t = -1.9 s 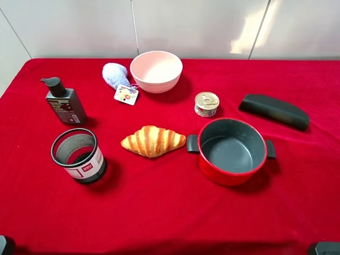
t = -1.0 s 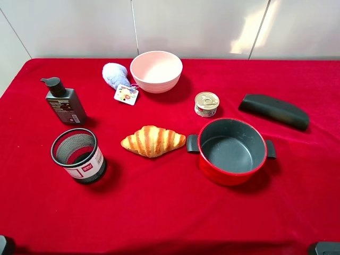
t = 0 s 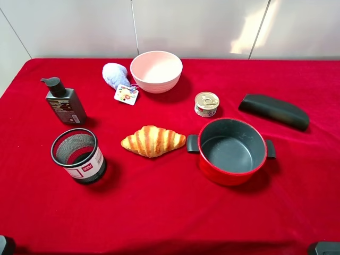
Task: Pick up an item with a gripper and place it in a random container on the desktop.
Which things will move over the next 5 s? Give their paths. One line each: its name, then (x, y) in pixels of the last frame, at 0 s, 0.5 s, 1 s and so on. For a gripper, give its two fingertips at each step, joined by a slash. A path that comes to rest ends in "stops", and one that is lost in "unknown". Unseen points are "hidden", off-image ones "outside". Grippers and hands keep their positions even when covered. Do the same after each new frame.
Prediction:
left black gripper: outside outside outside outside outside outside outside (32, 15)/(26, 2) (49, 28)/(44, 11) (72, 40)/(68, 23) (100, 47)/(99, 32)

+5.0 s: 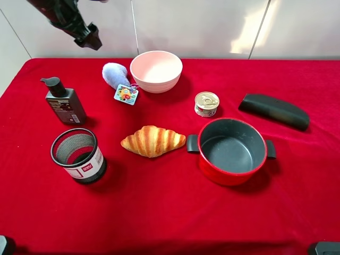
lavender plush toy with tag: (118, 81) (118, 81) (118, 81) (118, 81) (118, 82) (120, 82) (121, 83) (121, 82) (121, 81) (114, 82) (108, 82)
left black gripper: (99, 47)/(97, 32) (116, 50)/(115, 34) (118, 57)/(118, 44) (122, 72)/(123, 59) (125, 83)/(126, 71) (127, 87)/(129, 76) (128, 88)/(131, 79) (128, 88)/(130, 79) (127, 88)/(129, 79) (122, 83)/(123, 75) (116, 79)/(116, 71)

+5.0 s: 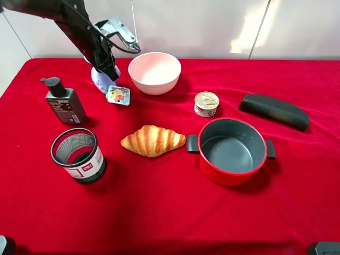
lavender plush toy with tag: (108, 82) (106, 68) (103, 54) (104, 39) (119, 18) (143, 23) (157, 37) (159, 52) (153, 57) (149, 64) (151, 66)
left black gripper: (116, 79)/(116, 71) (113, 61)/(114, 52) (110, 43)/(112, 32) (110, 25)/(112, 15) (120, 5)/(121, 3) (147, 17)/(148, 8) (164, 37)/(164, 23) (168, 53)/(168, 40) (162, 61)/(164, 49) (162, 62)/(165, 47) (165, 60)/(169, 50)

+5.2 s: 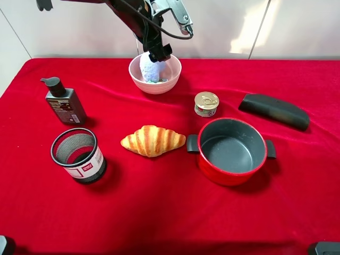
left black gripper: (166, 59)/(171, 51) (159, 44)/(164, 32) (145, 26)/(147, 10) (100, 73)/(114, 58) (43, 164)/(61, 154) (22, 208)/(9, 206) (16, 218)/(6, 218) outside outside outside outside

